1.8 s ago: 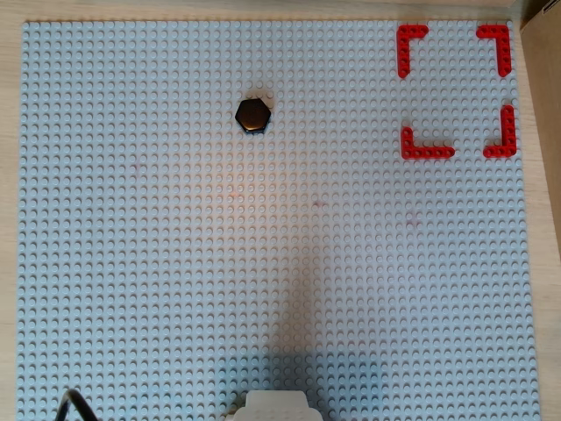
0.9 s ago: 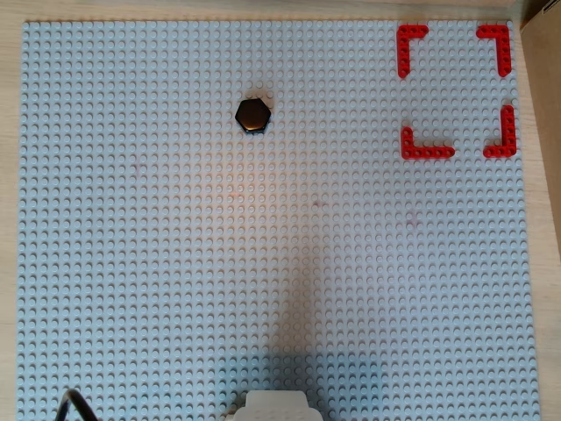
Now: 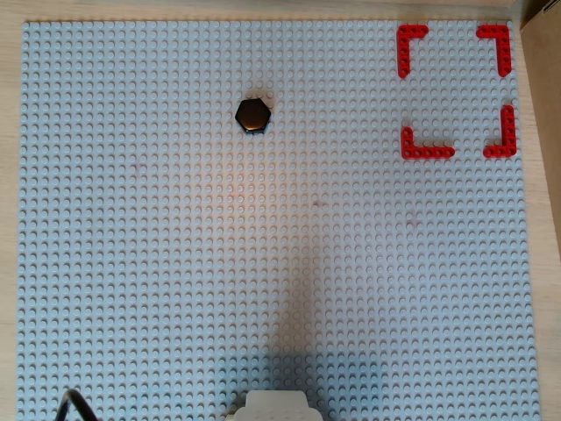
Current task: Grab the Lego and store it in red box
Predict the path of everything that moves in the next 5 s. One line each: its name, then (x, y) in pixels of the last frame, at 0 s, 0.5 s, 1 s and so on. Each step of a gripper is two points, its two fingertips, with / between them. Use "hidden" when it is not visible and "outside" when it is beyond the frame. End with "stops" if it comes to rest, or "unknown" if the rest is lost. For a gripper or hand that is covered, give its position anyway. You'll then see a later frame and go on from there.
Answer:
white robot gripper: outside outside outside outside outside outside outside outside (180, 287)/(226, 279) (185, 169)/(234, 159) (205, 136)/(251, 126)

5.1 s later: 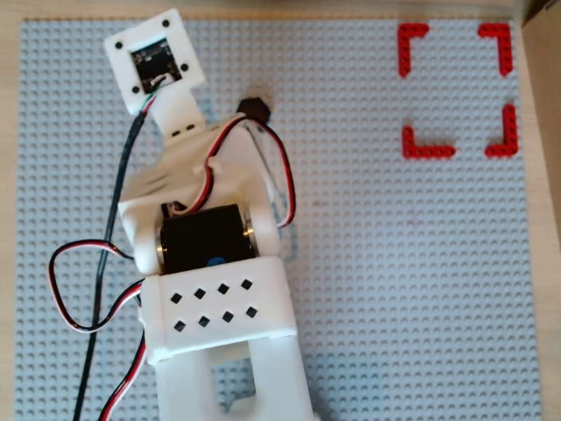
white robot gripper: (210, 134)/(255, 124) (235, 116)/(277, 107) (237, 116)/(273, 110) (244, 110)/(276, 105) (297, 93)/(329, 92) (410, 79)/(442, 85) (455, 87)/(487, 96) (436, 102)/(470, 112) (410, 127)/(451, 137) (381, 157)/(432, 169) (364, 175)/(421, 188)

